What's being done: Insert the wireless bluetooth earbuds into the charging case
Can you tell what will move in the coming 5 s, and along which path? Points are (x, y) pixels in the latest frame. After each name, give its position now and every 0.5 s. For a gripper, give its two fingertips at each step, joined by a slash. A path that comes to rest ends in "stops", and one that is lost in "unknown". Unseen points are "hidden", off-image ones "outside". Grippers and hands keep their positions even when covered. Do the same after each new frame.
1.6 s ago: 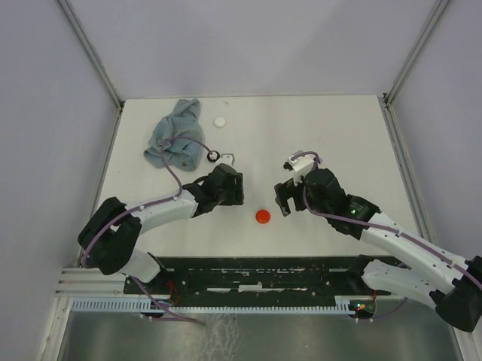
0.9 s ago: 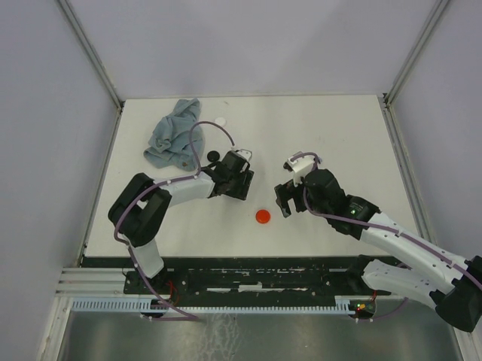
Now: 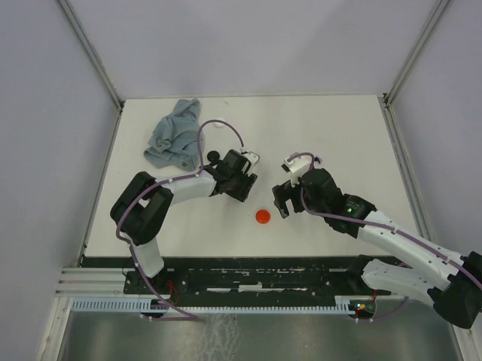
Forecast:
purple charging case: hidden hidden (244, 189) (244, 186) (246, 186) (247, 186) (253, 184) (255, 186) (257, 187) (257, 183) (254, 181)
robot's left gripper: (235, 190)/(247, 197) (237, 190)/(246, 197) (236, 189)/(245, 196) (240, 186)/(249, 194) (243, 183)/(251, 193) (243, 183)/(251, 193) (243, 185)/(249, 197) (251, 188)/(252, 201) (251, 186)/(253, 197) (246, 183)/(254, 198) (246, 180)/(256, 194)
robot's right gripper: (275, 201)/(297, 187) (271, 202)/(292, 189) (264, 197)/(285, 188) (249, 186)/(266, 181) (246, 183)/(257, 180) (249, 182)/(249, 181) (254, 179)/(255, 178) (256, 183)/(256, 182) (257, 182)/(257, 181) (259, 176)/(260, 176) (257, 176)/(259, 177)

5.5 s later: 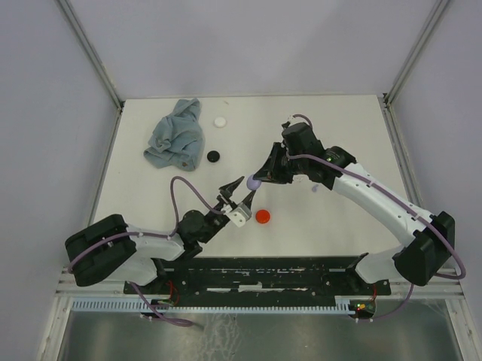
purple charging case: (254, 182) (255, 183) (254, 183) (249, 180) (248, 185) (253, 192) stops
robot's left gripper: (245, 177)/(256, 189) (252, 180)/(258, 187) (252, 181)/(256, 185) (247, 180)/(251, 184) (243, 181)/(246, 186) (250, 191)/(252, 197) (252, 194)/(253, 199) (252, 192)/(255, 204) (253, 194)/(255, 204) (253, 194)/(254, 199) (253, 193)/(254, 198)
robot's right gripper: (258, 177)/(259, 178) (257, 178)/(259, 179) (255, 175)/(264, 180) (253, 173)/(270, 170) (257, 190)/(264, 172) (256, 199)/(257, 182) (255, 199)/(254, 193) (253, 199)/(253, 194) (253, 201)/(253, 195) (253, 197)/(253, 192) (253, 197)/(253, 186)

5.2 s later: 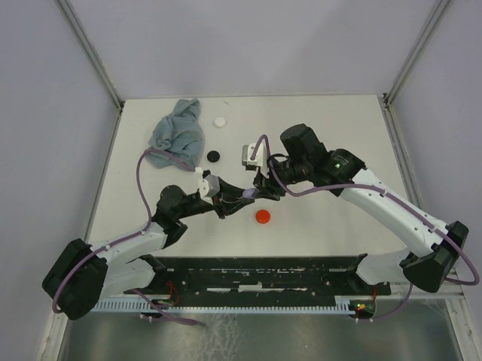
purple charging case: (250, 193) (249, 194) (249, 195) (249, 194) (249, 194) (249, 194) (248, 193) (248, 191) (246, 189) (241, 192) (240, 192)
robot's left gripper: (253, 193)/(254, 199) (253, 194)/(254, 200) (253, 195)/(254, 201) (252, 192)/(254, 199) (252, 192)/(253, 199) (252, 192)/(253, 199) (250, 193)/(252, 199) (250, 195)/(252, 201) (246, 190)/(248, 194) (240, 194)/(243, 198) (239, 194)/(242, 198)
robot's right gripper: (253, 196)/(253, 184) (252, 197)/(252, 188) (251, 196)/(251, 192) (251, 195)/(252, 191) (252, 194)/(252, 190) (252, 194)/(252, 189) (251, 193)/(254, 180) (254, 183)/(259, 171) (269, 167)/(280, 156) (305, 174)/(319, 171) (311, 183)/(324, 184)

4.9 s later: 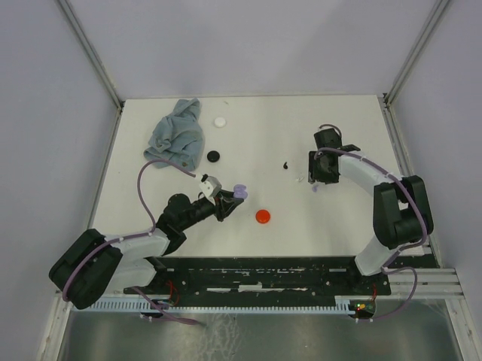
robot's left gripper: (240, 194)/(243, 198) (239, 194)/(242, 198) (239, 194)/(242, 198) (239, 194)/(242, 198) (239, 194)/(242, 198) (239, 194)/(243, 198) (238, 192)/(241, 197) (238, 189)/(241, 195) (238, 188)/(241, 193) stops
robot's right gripper: (312, 182)/(325, 182) (305, 188)/(317, 190) (295, 188)/(305, 189) (304, 180)/(311, 179) (305, 187)/(311, 186) (306, 187)/(309, 186) (296, 174)/(299, 173) (277, 163)/(280, 162) (254, 171)/(256, 169) (236, 180)/(238, 178) (237, 183)/(239, 180)

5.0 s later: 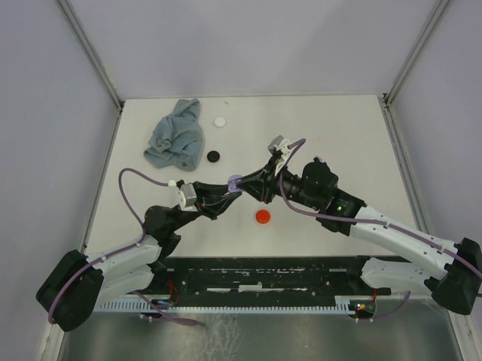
robot's right gripper: (237, 183)/(239, 180) (236, 184)/(238, 181) (236, 190)/(242, 180) (240, 186)/(253, 171) (243, 185)/(258, 170) (253, 178)/(272, 163) (289, 160)/(309, 154) (320, 157)/(332, 157) (322, 157)/(327, 158) (318, 157)/(323, 158) (315, 151)/(319, 152)

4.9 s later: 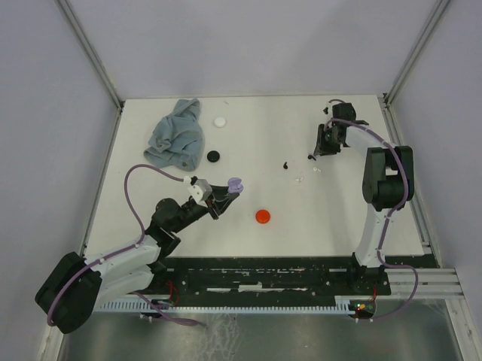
purple charging case: (235, 185) (235, 186) (236, 187) (236, 187) (236, 187) (236, 187) (236, 186) hidden (243, 196) stops
black earbud: (311, 157) (311, 157) (312, 159) (313, 164) (313, 168) (313, 176) stops
robot's left gripper: (235, 188)/(238, 192) (235, 188)/(239, 193) (236, 189)/(239, 193) (236, 189)/(239, 193) (236, 189)/(239, 194) (236, 189)/(239, 193) (236, 189)/(239, 193) (241, 196)/(244, 201) stops
robot's right gripper: (316, 153)/(321, 154) (314, 153)/(318, 154) (313, 156)/(317, 156) (312, 160)/(318, 159) (315, 164)/(317, 164) (307, 166)/(310, 165) (295, 165)/(297, 163) (272, 175)/(273, 172) (252, 193)/(251, 190) (248, 196)/(247, 193) (246, 196)/(246, 193)

